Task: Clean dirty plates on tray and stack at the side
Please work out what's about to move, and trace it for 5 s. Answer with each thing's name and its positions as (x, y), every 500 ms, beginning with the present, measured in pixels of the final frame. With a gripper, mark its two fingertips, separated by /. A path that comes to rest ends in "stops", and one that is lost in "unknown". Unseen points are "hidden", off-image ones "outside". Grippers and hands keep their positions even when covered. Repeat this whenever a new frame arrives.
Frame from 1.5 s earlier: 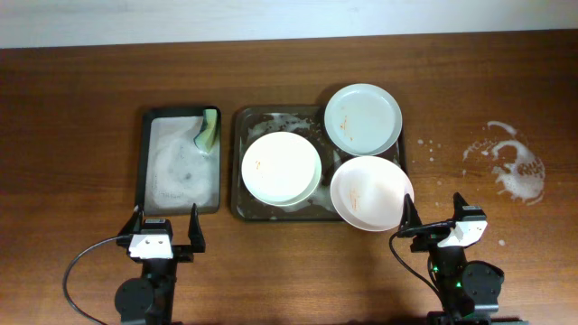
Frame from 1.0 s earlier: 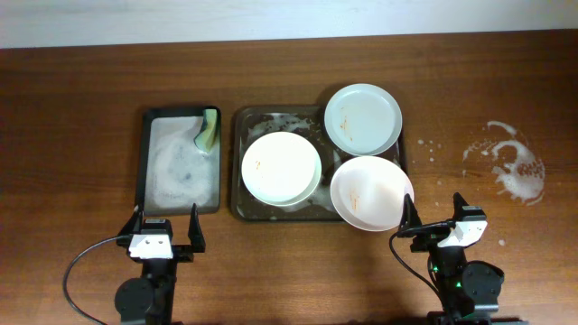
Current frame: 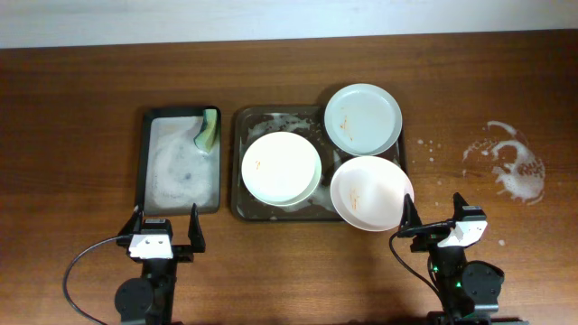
robot's left gripper: (143, 206)/(192, 206) (143, 206)/(192, 206) (137, 208)/(187, 205) (140, 201)/(191, 201) (134, 185)/(190, 192) (133, 138)/(187, 142) (155, 128)/(200, 124) (163, 110)/(205, 107) (172, 105)/(214, 99) (189, 117)/(212, 115) (197, 130)/(207, 129)
robot's right gripper: (409, 196)/(454, 194) (409, 196)/(454, 194) (409, 196)/(454, 194) (395, 200)/(438, 192) (400, 176)/(447, 162) (377, 139)/(418, 130) (322, 130)/(357, 124) (317, 145)/(338, 146) (295, 152)/(320, 149) (302, 149)/(332, 146) (305, 147)/(336, 144)

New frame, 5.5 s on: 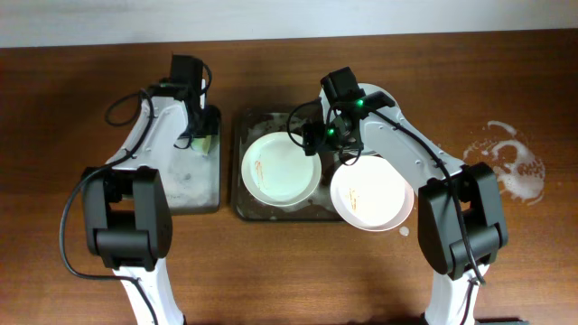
green and yellow sponge: (202, 137) (177, 143) (179, 154) (179, 158) (179, 161) (190, 162) (198, 161) (199, 161) (201, 162) (201, 163) (198, 156)
robot's left gripper: (200, 130)/(200, 130) (177, 137)/(177, 137) (172, 153)/(172, 153) (168, 148)/(201, 144) (154, 155)/(154, 155) (181, 156)/(181, 156) (186, 157)/(217, 147) (185, 151)/(206, 148) (190, 157)/(204, 154) (200, 157)/(200, 157) (197, 150)/(197, 150)
robot's right gripper: (304, 147)/(336, 144) (304, 147)/(337, 144) (304, 147)/(337, 144) (304, 147)/(337, 144) (304, 146)/(337, 143) (304, 147)/(337, 144) (303, 147)/(337, 144) (303, 147)/(337, 144) (303, 147)/(338, 144) (303, 147)/(338, 144) (309, 157)/(344, 154)

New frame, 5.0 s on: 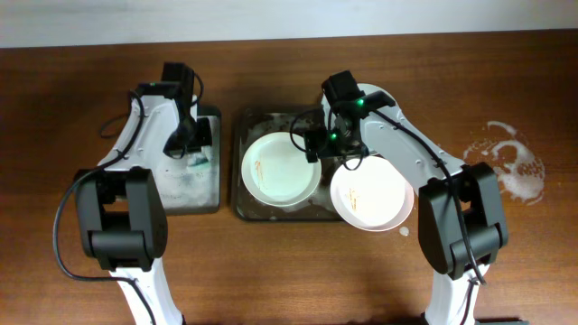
green and yellow sponge: (198, 156) (198, 151) (201, 148) (205, 145) (230, 149) (260, 166) (263, 176) (269, 169) (273, 160) (274, 163) (273, 175)
robot's left gripper: (197, 150)/(197, 150) (195, 144)/(195, 144) (201, 140)/(201, 140) (202, 136)/(202, 136) (235, 129)/(235, 129) (267, 159)/(267, 159) (260, 161)/(260, 161) (269, 145)/(269, 145) (285, 166)/(285, 166) (266, 132)/(266, 132) (264, 167)/(264, 167)
robot's right gripper: (309, 157)/(344, 154) (315, 149)/(332, 147) (315, 161)/(323, 160) (315, 166)/(315, 166) stops

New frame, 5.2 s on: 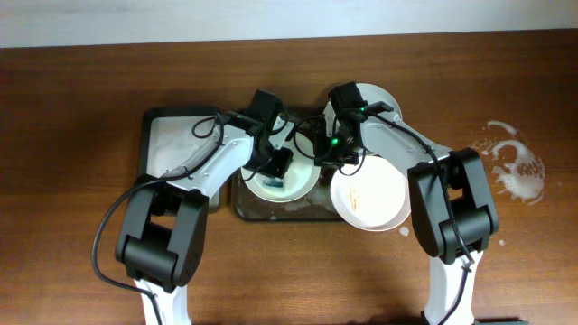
green and yellow sponge: (273, 180) (261, 158) (266, 170) (263, 165) (263, 153) (258, 161) (252, 166) (248, 145) (247, 142) (251, 141) (256, 139)
pale green plate: (281, 165) (280, 165) (282, 167) (280, 166) (277, 163) (277, 164) (276, 165) (275, 166) (292, 144) (344, 105) (403, 63)
robot's left gripper: (280, 170)/(280, 170) (263, 143)/(263, 143) (280, 169)/(280, 169) (253, 156)/(253, 156) (267, 144)/(267, 144) (277, 162)/(277, 162) (247, 161)/(247, 161) (241, 129)/(241, 129) (246, 130)/(246, 130) (251, 127)/(251, 127) (257, 126)/(257, 126)
robot's right gripper: (316, 163)/(317, 163) (316, 163)/(316, 163) (317, 164)/(317, 164) (316, 163)/(316, 163) (314, 163)/(314, 163) (314, 164)/(314, 164) (313, 163)/(314, 163) (313, 164)/(313, 164) (326, 148)/(326, 148) (409, 111)/(410, 111) (428, 84)/(428, 84)

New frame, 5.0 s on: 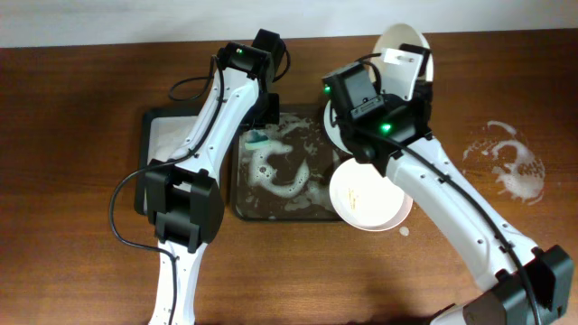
pale green plate: (403, 63) (400, 69) (396, 75) (406, 77) (404, 78) (404, 78) (404, 78) (407, 80) (418, 89) (430, 98) (454, 112)
robot's right gripper: (428, 84)/(428, 84) (413, 85)/(413, 85) (414, 83)/(414, 83) (420, 82)/(420, 82) (418, 83)/(419, 83) (418, 83)/(419, 83) (418, 83)/(419, 83) (419, 83)/(419, 83) (422, 82)/(422, 82) (430, 95)/(430, 95) (505, 115)/(505, 115)

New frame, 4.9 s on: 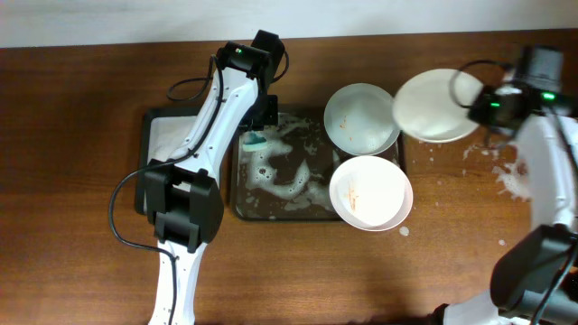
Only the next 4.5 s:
pale green plate: (439, 106) (516, 139) (515, 167) stops
pale pink plate: (371, 193) (371, 193) (371, 193) (371, 193) (371, 193) (371, 193) (371, 193) (370, 194) (367, 197) (318, 178)
robot's right gripper: (486, 113)/(486, 113) (545, 170)/(545, 170) (539, 178)/(547, 202) (525, 149)/(535, 176) (417, 116)/(443, 130) (394, 164)/(424, 173) (403, 192)/(419, 195) (410, 202)/(410, 202) (406, 201)/(406, 201) (346, 174)/(347, 174)

